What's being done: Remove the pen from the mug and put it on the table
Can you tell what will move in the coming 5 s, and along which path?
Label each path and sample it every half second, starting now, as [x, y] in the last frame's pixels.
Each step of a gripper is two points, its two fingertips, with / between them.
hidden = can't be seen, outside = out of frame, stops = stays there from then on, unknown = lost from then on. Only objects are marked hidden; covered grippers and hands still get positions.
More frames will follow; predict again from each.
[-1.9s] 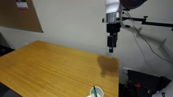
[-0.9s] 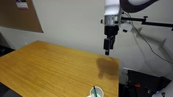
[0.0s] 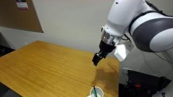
gripper: [103, 57]/[95, 64] [102, 56]/[93, 62] [102, 55]/[93, 62] [103, 57]/[94, 62] [108, 67]/[97, 74] [110, 78]/[100, 85] [109, 85]/[101, 90] [104, 89]/[96, 94] [101, 90]/[94, 95] [99, 92]/[93, 96] [98, 92]/[92, 95]

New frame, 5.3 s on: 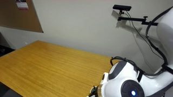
green pen: [96, 93] [95, 93] [95, 93] [95, 93] [94, 94] [94, 87] [96, 76] [98, 67] [101, 63] [101, 63] [100, 66]
gripper: [97, 91]/[92, 94] [97, 91]/[92, 94] [96, 90]/[92, 93] [93, 92]/[92, 93] [93, 92]/[92, 92] [93, 83]/[92, 84] [94, 73]/[92, 73] [99, 63]/[97, 63] [103, 59]/[102, 59] [103, 59]/[102, 59] [102, 62]/[101, 62]

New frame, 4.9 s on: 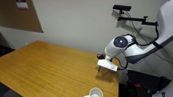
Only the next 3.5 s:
green pen: [101, 65] [99, 66] [100, 68] [100, 71] [101, 72] stops
gripper: [102, 61]/[101, 61] [101, 62]/[100, 62] [100, 63]/[97, 62] [101, 65]/[93, 63] [100, 65]/[90, 63] [100, 64]/[90, 64] [107, 60]/[97, 63] [113, 59]/[107, 66]

